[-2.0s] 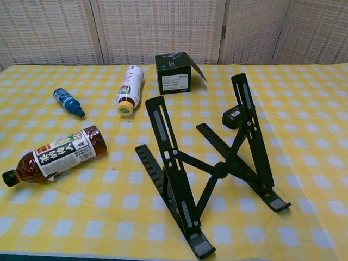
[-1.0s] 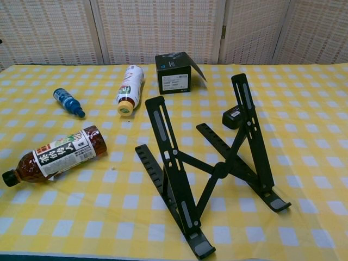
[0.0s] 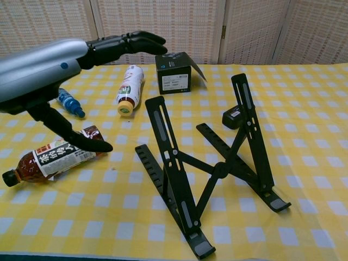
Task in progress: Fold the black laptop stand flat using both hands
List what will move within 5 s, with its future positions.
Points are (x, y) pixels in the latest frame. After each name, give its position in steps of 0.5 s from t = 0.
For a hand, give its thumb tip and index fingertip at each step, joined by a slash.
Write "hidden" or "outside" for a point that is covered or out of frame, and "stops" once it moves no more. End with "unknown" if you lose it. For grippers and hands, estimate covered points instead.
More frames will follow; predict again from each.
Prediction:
black folding laptop stand: (211, 166) (206, 168) (178, 178) (152, 186) (152, 186) (146, 176) (142, 165) (141, 162) (141, 162) (142, 163) (140, 165)
left robot hand: (112, 148)/(167, 51) (94, 148)/(146, 52) (90, 148)/(141, 55) (84, 153)/(135, 63) (88, 170)/(139, 90) (89, 152)/(132, 80) (89, 132)/(123, 61) (80, 126)/(110, 58) (79, 128)/(107, 77) (84, 131)/(111, 104) (66, 141)/(95, 126)
right robot hand: outside (314, 191)/(270, 126) (276, 226)/(229, 157) (259, 230)/(209, 156) (309, 185)/(258, 109) (332, 151)/(285, 76) (345, 137)/(297, 64) (347, 121)/(306, 46) (347, 118)/(304, 42) (341, 135)/(290, 62) (316, 159)/(262, 87)

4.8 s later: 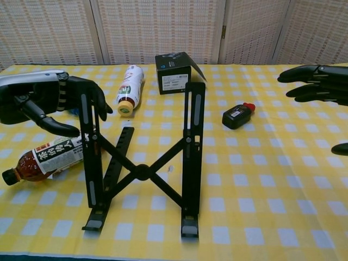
black folding laptop stand: (143, 164) (135, 166) (134, 168) (131, 174) (128, 178) (129, 180) (130, 182) (130, 183) (130, 183) (130, 183) (134, 181)
left robot hand: (79, 133)/(104, 120) (46, 153)/(82, 135) (41, 163)/(78, 142) (37, 156)/(76, 135) (35, 146)/(74, 125) (35, 143)/(75, 122) (38, 144)/(80, 121) (40, 156)/(84, 127) (39, 175)/(84, 139) (66, 197)/(102, 158) (78, 191)/(106, 156)
right robot hand: (332, 150)/(278, 79) (294, 174)/(237, 98) (246, 188)/(196, 107) (217, 210)/(169, 122) (211, 216)/(165, 136) (214, 210)/(170, 146) (217, 213)/(173, 154) (236, 205)/(178, 128) (251, 185)/(176, 89) (247, 198)/(170, 98) (244, 218)/(167, 115)

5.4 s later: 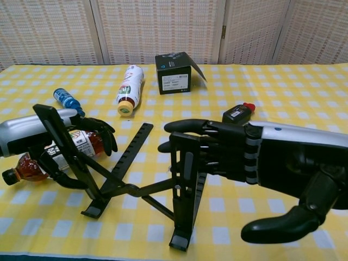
black folding laptop stand: (136, 179) (136, 179) (136, 178) (136, 179) (135, 180) (136, 180) (139, 176) (139, 176) (139, 176) (141, 173) (150, 173)
left robot hand: (87, 186)/(109, 155) (88, 185)/(100, 164) (89, 187)/(96, 170) (90, 189)/(94, 173) (90, 189)/(98, 175) (80, 178)/(101, 152) (61, 144)/(92, 93) (50, 116)/(78, 63) (48, 116)/(77, 64) (46, 117)/(74, 66) (49, 118)/(79, 67)
right robot hand: (242, 234)/(165, 128) (245, 226)/(170, 125) (246, 223)/(174, 125) (247, 222)/(176, 126) (248, 218)/(181, 125) (234, 209)/(181, 121) (202, 202)/(169, 117) (217, 150)/(212, 91) (215, 167)/(202, 99) (205, 175)/(188, 103) (228, 130)/(225, 70)

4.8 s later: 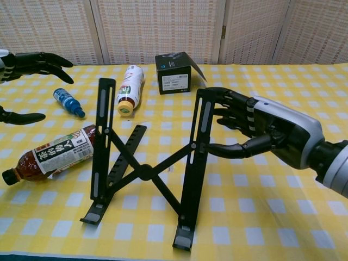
black folding laptop stand: (147, 165) (153, 182) (153, 182) (153, 182) (153, 182) (153, 182) (156, 181) (161, 179) (164, 177) (164, 176) (163, 179)
left robot hand: (45, 116)/(73, 66) (64, 124)/(96, 73) (105, 144)/(146, 96) (107, 158)/(153, 119) (103, 166)/(147, 127) (107, 170)/(150, 131) (111, 170)/(154, 130) (120, 165)/(163, 126) (126, 165)/(168, 125) (134, 166)/(173, 126) (136, 168)/(176, 124)
right robot hand: (206, 147)/(200, 92) (254, 117)/(248, 44) (265, 139)/(235, 46) (252, 165)/(219, 121) (242, 183)/(212, 152) (229, 191)/(201, 164) (217, 192)/(190, 169) (208, 191)/(181, 170) (207, 191)/(179, 171) (199, 191)/(170, 168) (192, 189)/(159, 162)

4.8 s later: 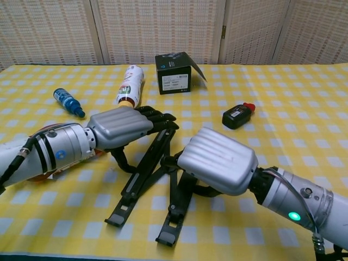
black folding laptop stand: (164, 179) (162, 180) (162, 180) (162, 180) (162, 180) (162, 180) (160, 176) (168, 170) (171, 174) stops
left robot hand: (137, 170)/(178, 128) (134, 165)/(172, 119) (115, 146)/(150, 91) (105, 140)/(135, 86) (102, 141)/(130, 88) (99, 141)/(127, 89) (97, 140)/(125, 88) (96, 140)/(124, 88) (90, 128)/(115, 73) outside outside
right robot hand: (193, 189)/(164, 168) (191, 189)/(153, 153) (203, 205)/(138, 166) (194, 196)/(131, 172) (193, 200)/(131, 179) (190, 198)/(128, 179) (184, 194)/(123, 175) (182, 184)/(146, 173) (188, 167)/(133, 136) outside outside

